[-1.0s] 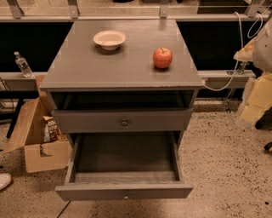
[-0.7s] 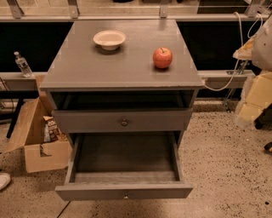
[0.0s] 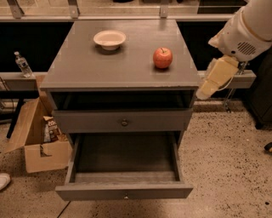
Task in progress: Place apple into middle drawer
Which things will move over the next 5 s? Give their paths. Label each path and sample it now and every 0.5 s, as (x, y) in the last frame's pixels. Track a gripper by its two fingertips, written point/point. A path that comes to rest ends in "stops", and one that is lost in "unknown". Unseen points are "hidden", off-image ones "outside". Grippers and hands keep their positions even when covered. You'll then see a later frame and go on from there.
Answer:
red apple: (162, 58) (162, 58) (162, 58) (162, 58) (162, 58) (162, 58) (160, 59) (157, 59) (155, 57) (165, 64) (166, 73)
yellow-fingered robot gripper: (201, 96)/(202, 85) (186, 83)/(189, 73) (171, 75)/(176, 65) (165, 71)/(169, 61) (160, 69)/(164, 59) (156, 67)/(160, 57) (152, 65)/(156, 55) (149, 62)/(152, 54) (148, 61)/(151, 52) (160, 71)/(161, 55) (162, 82)/(163, 62)

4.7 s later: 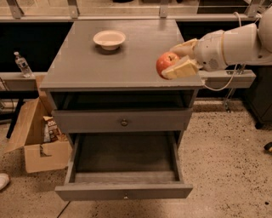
red apple: (168, 66) (165, 77) (163, 92) (153, 124) (146, 143) (142, 152) (145, 155) (143, 158) (143, 160) (144, 162) (146, 167)
yellow-fingered robot gripper: (164, 75)/(165, 56) (161, 86)/(161, 65) (159, 101)/(159, 79) (149, 134)/(150, 113) (140, 152)/(144, 132) (137, 161)/(142, 141) (141, 162)/(145, 144) (139, 165)/(143, 148) (138, 166)/(143, 150) (141, 168)/(148, 149) (147, 176)/(161, 144)

